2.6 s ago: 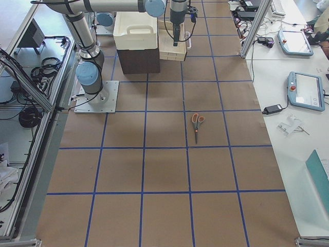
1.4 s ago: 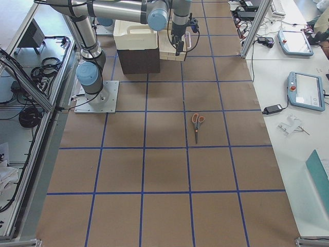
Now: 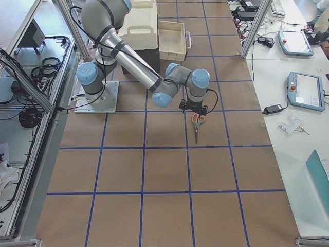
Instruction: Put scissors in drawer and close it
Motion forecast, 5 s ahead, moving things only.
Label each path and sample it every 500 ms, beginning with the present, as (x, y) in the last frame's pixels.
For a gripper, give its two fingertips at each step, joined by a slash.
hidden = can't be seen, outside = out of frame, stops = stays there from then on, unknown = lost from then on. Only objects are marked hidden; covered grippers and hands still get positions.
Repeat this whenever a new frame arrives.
orange-handled scissors: (197, 127) (197, 127) (197, 127) (197, 127) (197, 125) (197, 116) (196, 102) (191, 72) (186, 54) (182, 46) (177, 37)
left gripper: (189, 114)/(197, 116) (191, 119)/(199, 121) (193, 124)/(200, 125) (194, 128)/(201, 128) (195, 127)/(198, 127) (195, 118)/(198, 118) (194, 103)/(197, 103) (189, 72)/(192, 72) (184, 54)/(188, 54) (180, 46)/(183, 47) (175, 38)/(179, 39)

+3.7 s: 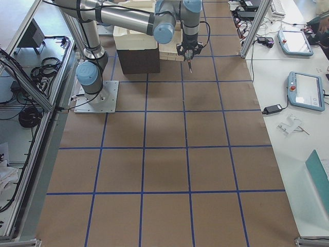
orange-handled scissors: (189, 60) (185, 51) (180, 42) (175, 34) (173, 36) (172, 38) stops
left gripper: (187, 59)/(191, 59) (183, 51)/(186, 51) (178, 43)/(182, 43) (173, 35)/(177, 36) (171, 37)/(175, 38) (169, 38)/(174, 38) (168, 37)/(175, 38) (169, 35)/(177, 36) (173, 31)/(182, 32) (174, 29)/(182, 32) (172, 28)/(178, 33)

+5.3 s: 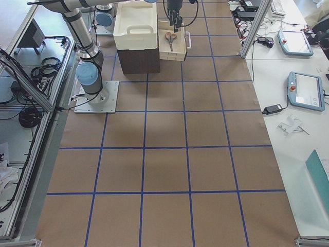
left gripper: (172, 26)/(176, 32) (171, 25)/(174, 32) (171, 25)/(173, 31) (171, 24)/(171, 31) (171, 24)/(172, 31) (171, 24)/(172, 31) (173, 24)/(174, 30) (174, 23)/(175, 30) (177, 24)/(178, 30) stops

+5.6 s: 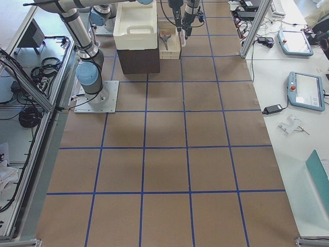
orange-handled scissors: (165, 40) (163, 40) (161, 40) (160, 40) (159, 40) (159, 40) (158, 40) (156, 40) hidden hidden hidden
wooden drawer with white handle: (167, 40) (165, 40) (163, 40) (161, 40) (161, 39) (160, 39) (159, 39) (157, 39) (153, 39) (151, 39) (148, 39)
right gripper: (186, 40)/(187, 37) (184, 39)/(185, 37) (182, 39)/(183, 37) (181, 39)/(181, 37) (180, 39)/(181, 37) (179, 39)/(180, 37) (178, 39)/(179, 37) (176, 39)/(177, 37) (173, 39)/(173, 37) (170, 39)/(171, 37) (168, 39)/(168, 37)

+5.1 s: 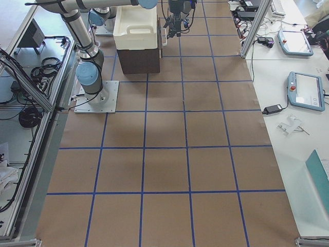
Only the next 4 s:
right gripper: (168, 39)/(168, 37) (166, 39)/(167, 37) (170, 36)/(171, 34) (177, 32)/(177, 30) (182, 29)/(183, 27) outside outside outside outside

